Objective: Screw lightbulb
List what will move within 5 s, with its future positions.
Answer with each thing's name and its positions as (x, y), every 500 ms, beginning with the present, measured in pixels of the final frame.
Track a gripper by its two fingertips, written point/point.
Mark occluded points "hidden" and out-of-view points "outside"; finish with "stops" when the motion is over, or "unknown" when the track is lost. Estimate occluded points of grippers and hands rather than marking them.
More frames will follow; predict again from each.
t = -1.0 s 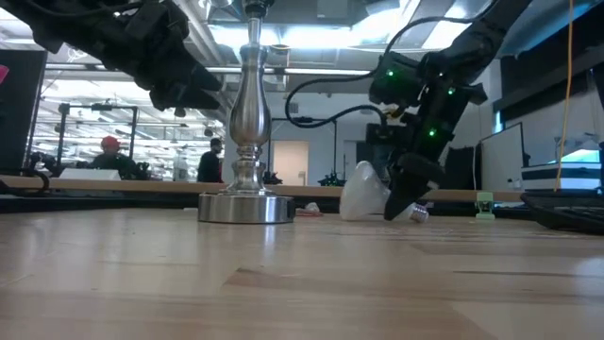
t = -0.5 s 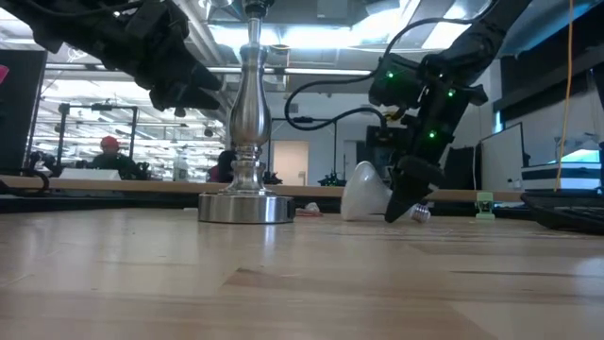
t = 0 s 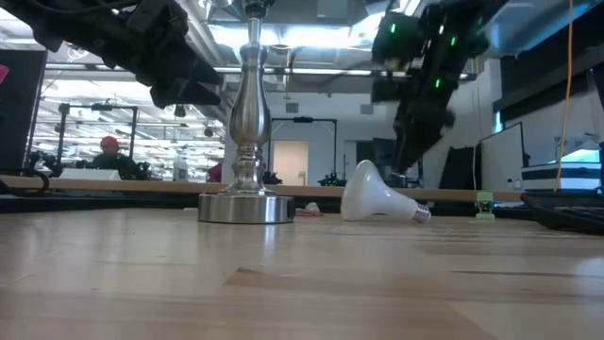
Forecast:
white light bulb: (378, 196) (379, 195) (400, 193) (421, 191) (448, 191) (468, 191) (471, 191) (462, 191) (440, 191) (408, 192) (388, 193)
robot's left gripper: (219, 104)/(222, 85) (207, 40)/(202, 19) (187, 37)/(183, 27) (185, 52)/(182, 44) (171, 71)/(167, 65) (162, 72)/(158, 66) (160, 85)/(156, 80) stops
robot's right gripper: (399, 174)/(396, 168) (420, 46)/(417, 63) (462, 46)/(457, 72) (467, 56)/(462, 83) (465, 75)/(456, 98) (470, 85)/(461, 108) stops

